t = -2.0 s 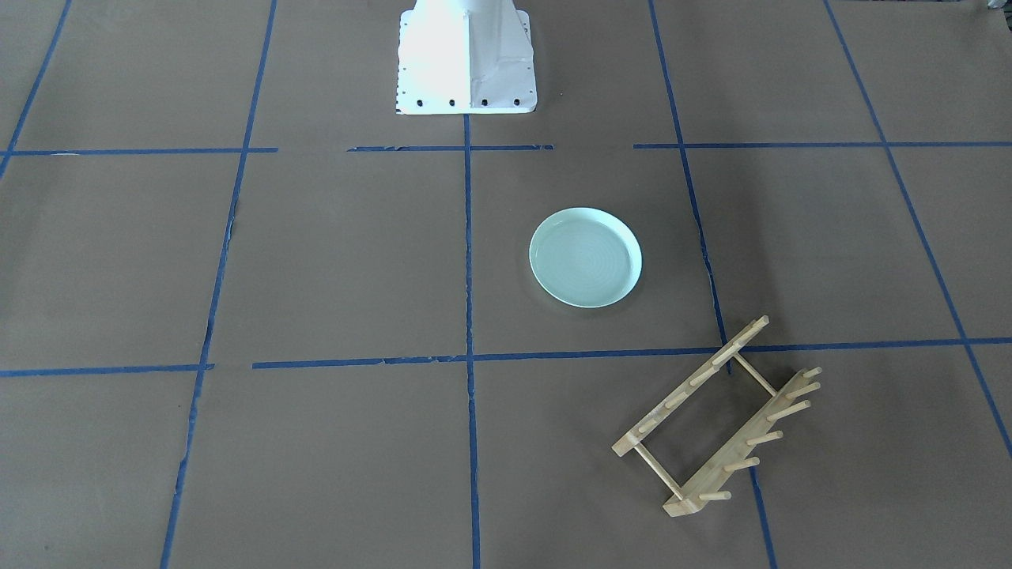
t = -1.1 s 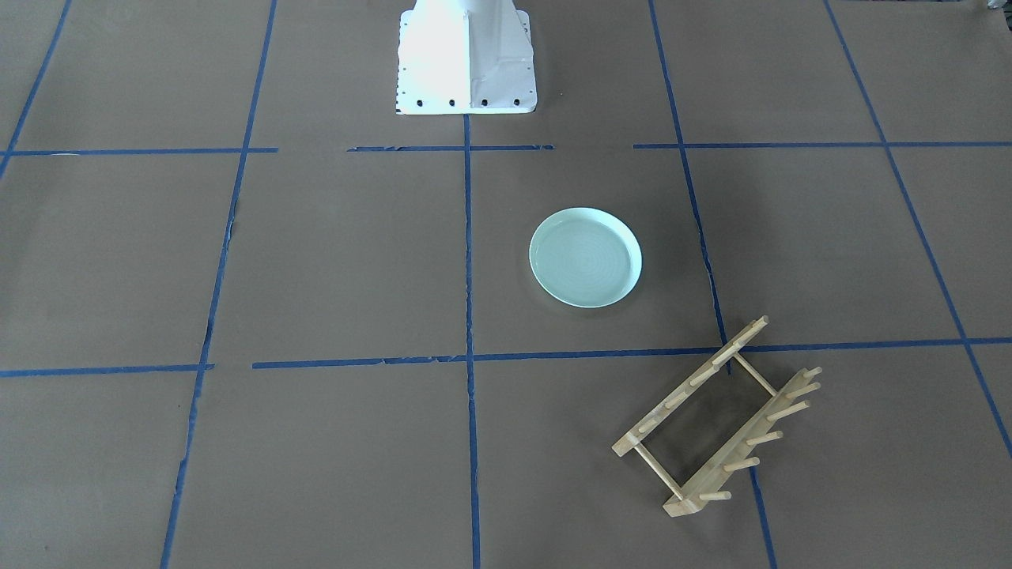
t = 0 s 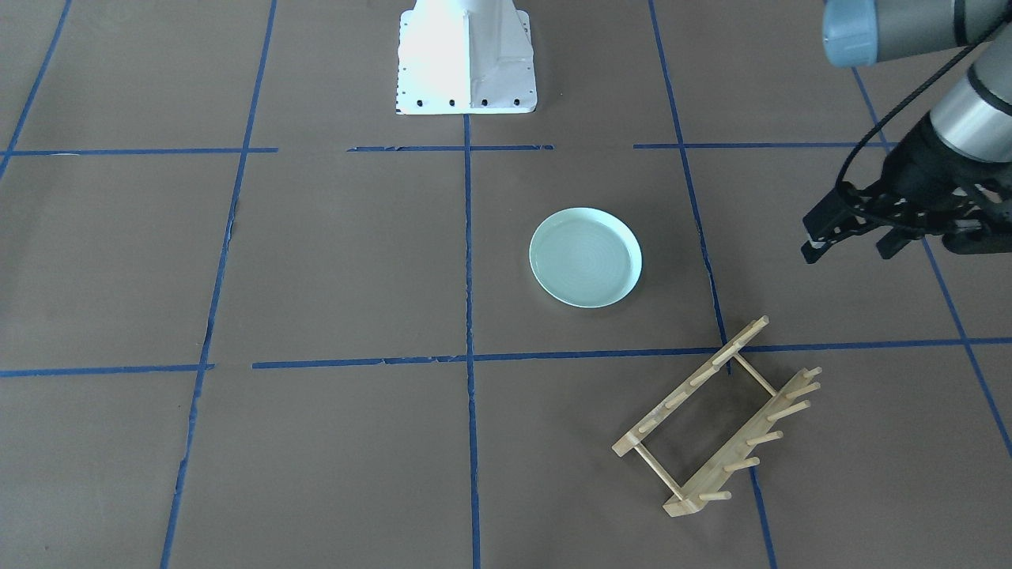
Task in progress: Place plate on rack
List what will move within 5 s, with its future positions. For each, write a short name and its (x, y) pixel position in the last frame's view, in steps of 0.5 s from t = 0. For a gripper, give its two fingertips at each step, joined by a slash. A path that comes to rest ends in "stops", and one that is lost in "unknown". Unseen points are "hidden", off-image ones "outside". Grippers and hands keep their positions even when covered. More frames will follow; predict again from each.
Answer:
light blue plate: (585, 258) (585, 258) (585, 258) (585, 258) (585, 258) (585, 258) (585, 258) (587, 255) (589, 252) (639, 225) (698, 193)
robot's left gripper: (880, 254)/(810, 257) (749, 241)/(683, 245) (649, 228)/(586, 231) (615, 238)/(555, 241) (589, 234)/(533, 239) (568, 247)/(515, 250) (562, 253)/(510, 255) (548, 258)/(524, 258) (538, 257)/(535, 257) (559, 231)/(558, 232) (609, 183)/(607, 183)

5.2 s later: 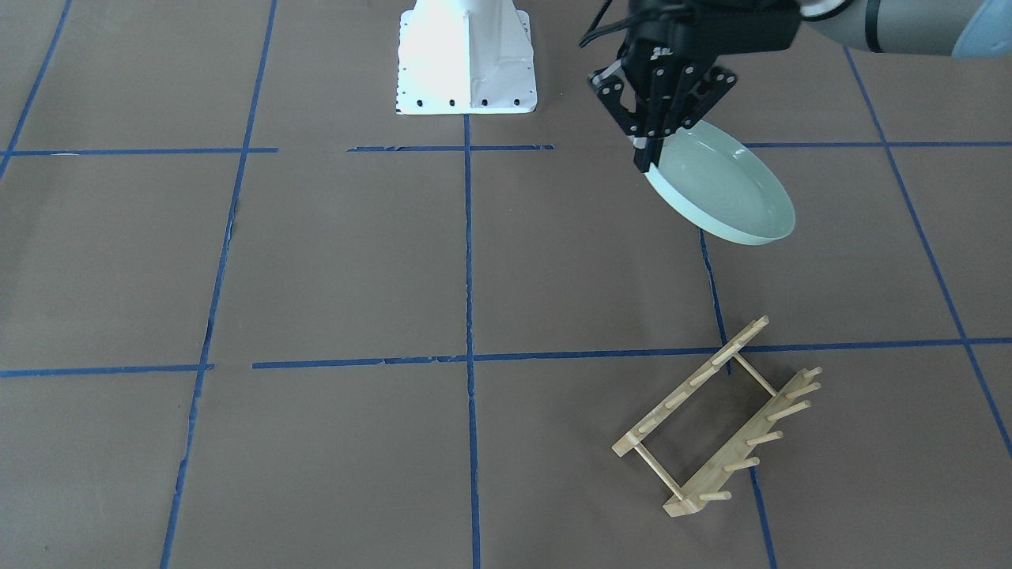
light blue plate: (718, 182) (784, 197) (850, 212) (828, 253) (787, 299) (750, 346) (756, 402) (755, 417) (753, 430) (744, 433) (735, 435)
robot's left gripper: (646, 170)/(643, 171) (791, 148)/(788, 148) (847, 162)/(846, 161) (884, 206)/(884, 204) (836, 246)/(837, 244) (774, 312)/(774, 311) (780, 373)/(781, 372) (782, 399)/(783, 399) (777, 411)/(777, 411) (770, 424)/(771, 424) (745, 420)/(746, 420)

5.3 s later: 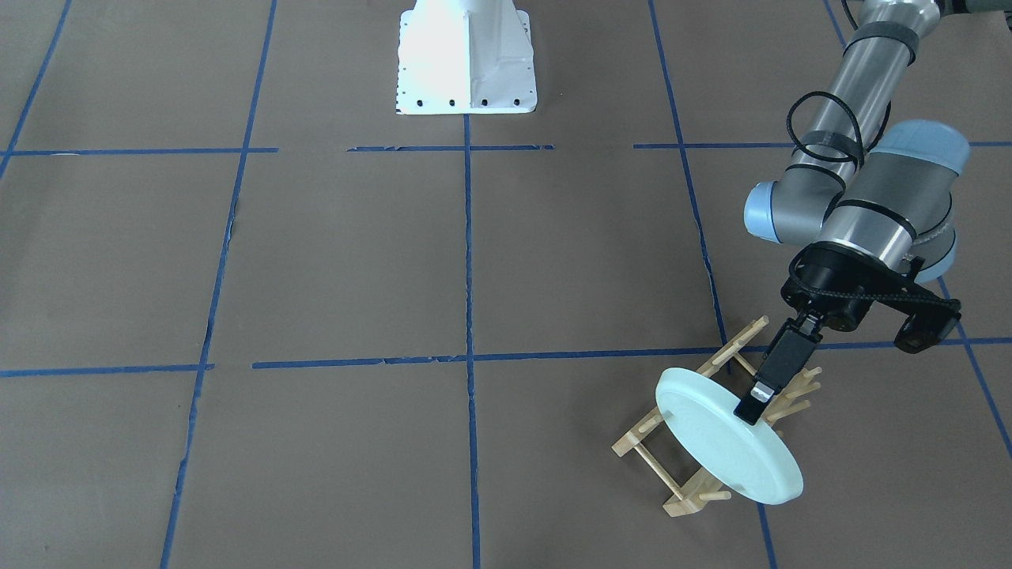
light blue plate: (729, 436) (718, 441) (707, 445) stops
robot's left gripper: (743, 421)/(743, 421) (734, 421)/(734, 421) (736, 422)/(737, 421) (744, 414)/(744, 409) (765, 395)/(747, 380) (841, 348)/(795, 330) (937, 317)/(863, 306) (950, 297)/(871, 288) (931, 275)/(863, 267) (1002, 262)/(938, 254) outside

